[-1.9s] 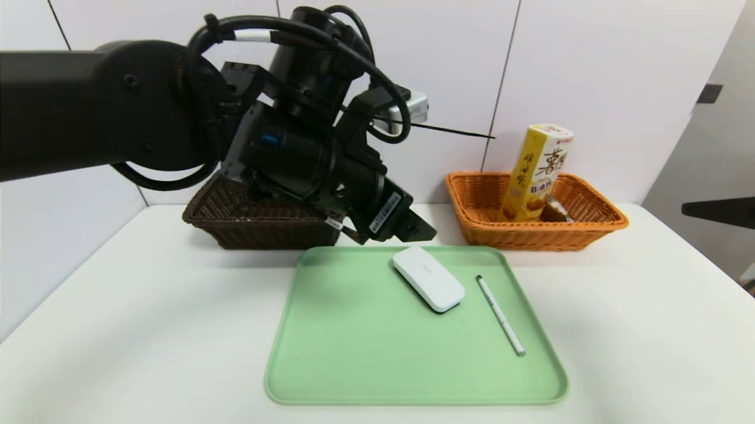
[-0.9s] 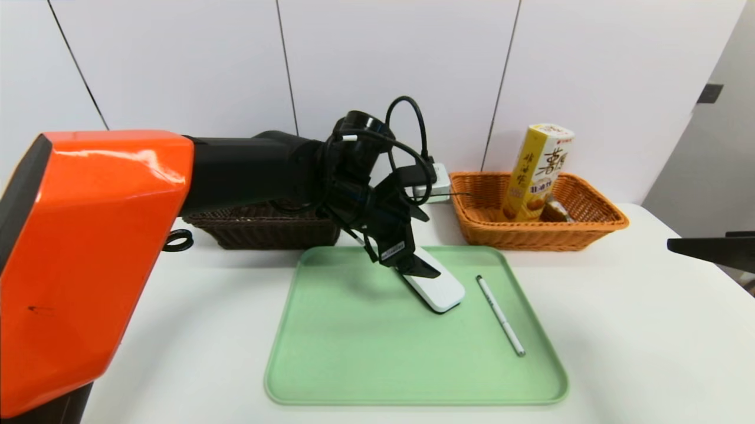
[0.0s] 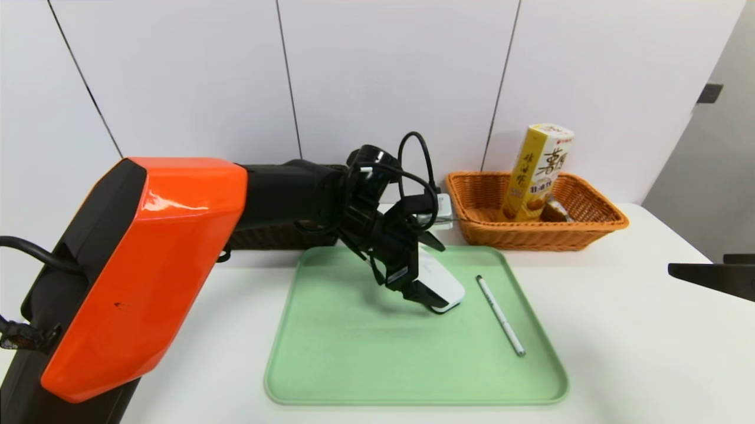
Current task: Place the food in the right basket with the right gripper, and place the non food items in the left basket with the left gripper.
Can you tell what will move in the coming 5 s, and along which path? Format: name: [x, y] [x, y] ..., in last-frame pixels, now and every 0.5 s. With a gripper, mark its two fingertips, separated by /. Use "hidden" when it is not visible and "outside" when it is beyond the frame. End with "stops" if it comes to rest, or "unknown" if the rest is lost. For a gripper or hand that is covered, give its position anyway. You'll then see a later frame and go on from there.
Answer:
robot's left gripper: [439, 252]/[445, 303] [439, 247]/[442, 301] [435, 253]/[433, 309] [439, 255]/[446, 311] [445, 256]/[469, 305] [438, 258]/[469, 302] [428, 246]/[471, 282] [417, 244]/[469, 270] [403, 252]/[458, 271] [402, 262]/[460, 276] [397, 269]/[456, 279]
robot's right gripper: [683, 273]/[737, 263] [682, 278]/[736, 267] [681, 285]/[733, 273] [681, 297]/[731, 284] [682, 305]/[732, 291] [681, 306]/[729, 293] [678, 306]/[725, 293] [675, 311]/[721, 299] [670, 311]/[716, 298] stops

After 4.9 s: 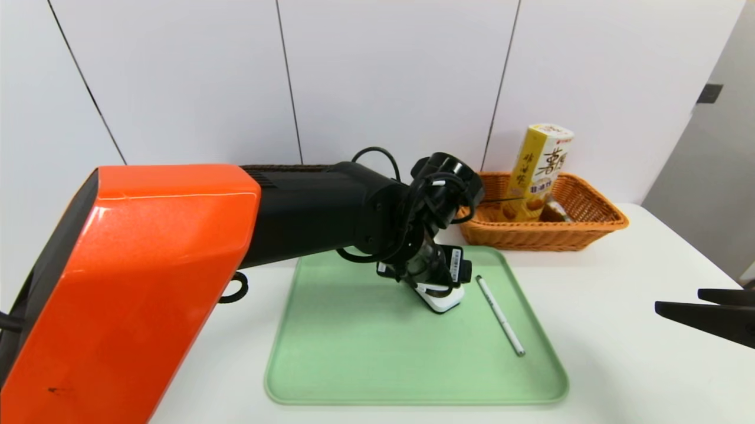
robot's left gripper: [398, 268]/[457, 279] [397, 269]/[456, 277] [386, 255]/[443, 269] [391, 258]/[451, 275] [385, 272]/[447, 284] [418, 285]/[486, 298] [424, 287]/[490, 299] [412, 278]/[474, 289] [398, 271]/[456, 280] stops
robot's right gripper: [670, 313]/[712, 299] [670, 314]/[712, 299] [669, 316]/[711, 301] [666, 315]/[709, 301] [666, 316]/[707, 300] [666, 317]/[706, 301] [662, 325]/[702, 308] stops

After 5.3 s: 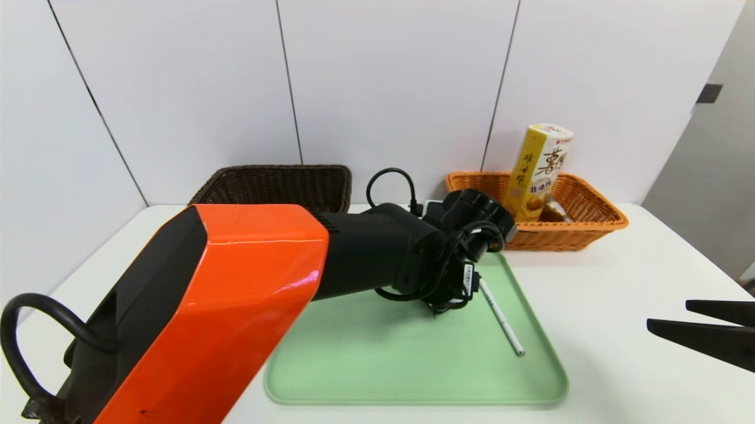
white computer mouse: [428, 279] [428, 279] [427, 280] [424, 281] [420, 277] [400, 243] [341, 190] [299, 169] [298, 177] [298, 196] [298, 213]
robot's left gripper: [401, 271]/[456, 280] [398, 269]/[453, 279] [391, 269]/[445, 278] [399, 273]/[432, 279] [396, 271]/[428, 278] [384, 236]/[421, 246] [318, 171]/[349, 189] [290, 158]/[307, 179] [298, 170]/[310, 192] [294, 177]/[308, 200] [290, 166]/[314, 193]
robot's right gripper: [661, 331]/[699, 310] [661, 330]/[699, 310] [662, 330]/[700, 310] [662, 330]/[700, 310] [662, 329]/[700, 309] [665, 326]/[703, 305] [672, 325]/[709, 304] [676, 329]/[712, 305] [675, 327]/[711, 304] stops

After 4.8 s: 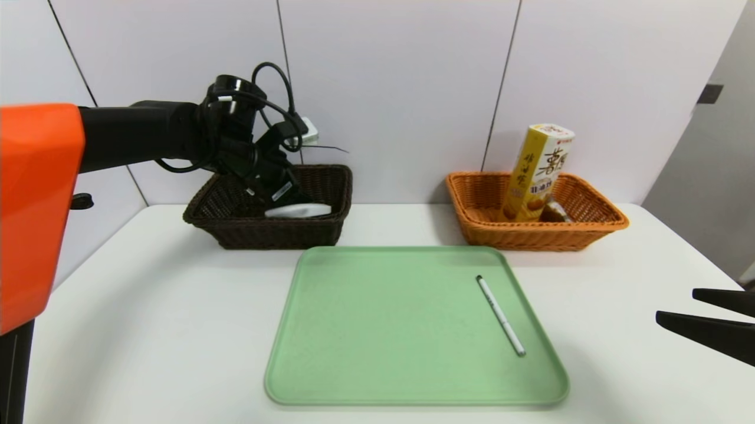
robot's left gripper: [292, 172]/[310, 200] [308, 159]/[347, 176] [360, 197]/[420, 209] [409, 251]/[475, 269] [452, 282]/[486, 294] [465, 294]/[473, 298] [456, 283]/[499, 300] [455, 284]/[511, 306] [455, 287]/[514, 312] [453, 291]/[513, 316] [453, 293]/[513, 318]
robot's right gripper: [671, 322]/[707, 299] [672, 322]/[708, 299] [672, 326]/[709, 306] [678, 336]/[715, 315] [687, 349]/[723, 324] [695, 352]/[730, 325] [698, 354]/[732, 325] [697, 361]/[732, 331] stops

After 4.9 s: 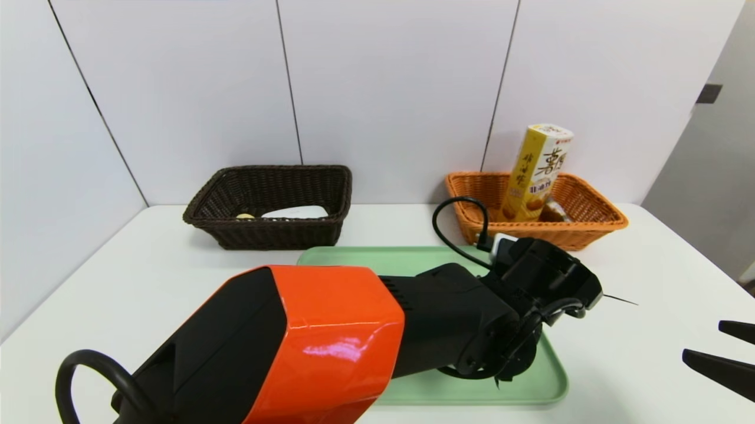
robot's left gripper: [453, 293]/[513, 318] [452, 288]/[513, 312] [457, 291]/[520, 314] [453, 294]/[514, 317] [458, 296]/[509, 315] [483, 303]/[485, 304] [482, 302]/[484, 303] [480, 296]/[482, 297] [451, 277]/[453, 277] [372, 241]/[404, 248] [337, 252]/[383, 261]

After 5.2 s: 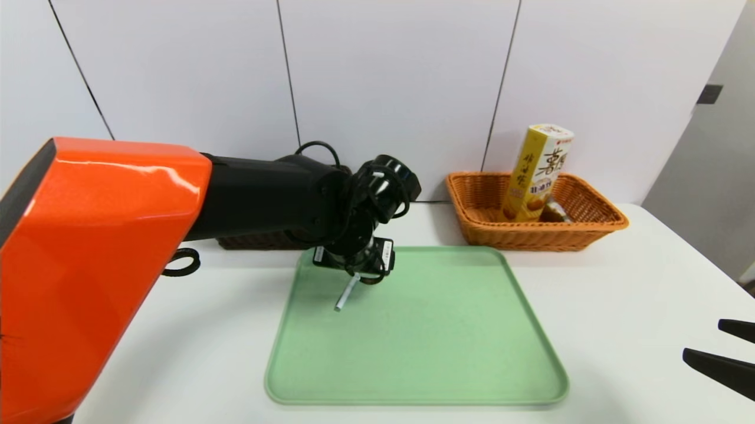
white pen: [355, 279] [355, 279] [355, 279] [355, 279] [355, 280] [363, 276] [385, 258] [346, 206] [296, 165] [277, 168] [270, 184]
robot's left gripper: [331, 258]/[379, 266] [328, 269]/[378, 276] [332, 274]/[382, 279] [330, 277]/[380, 280] [344, 278]/[363, 279] [351, 275]/[354, 276] [395, 256]/[398, 257] [347, 194]/[349, 196] [292, 159]/[294, 160] [278, 170]/[279, 172] [277, 185]/[277, 187]
robot's right gripper: [697, 360]/[731, 330] [698, 359]/[732, 330] [698, 359]/[732, 329] [698, 359]/[732, 330] [699, 359]/[733, 329] [701, 355]/[735, 325] [706, 354]/[739, 324] [707, 355]/[739, 324] [709, 358]/[741, 326] [710, 359]/[742, 326] [714, 361]/[746, 327]

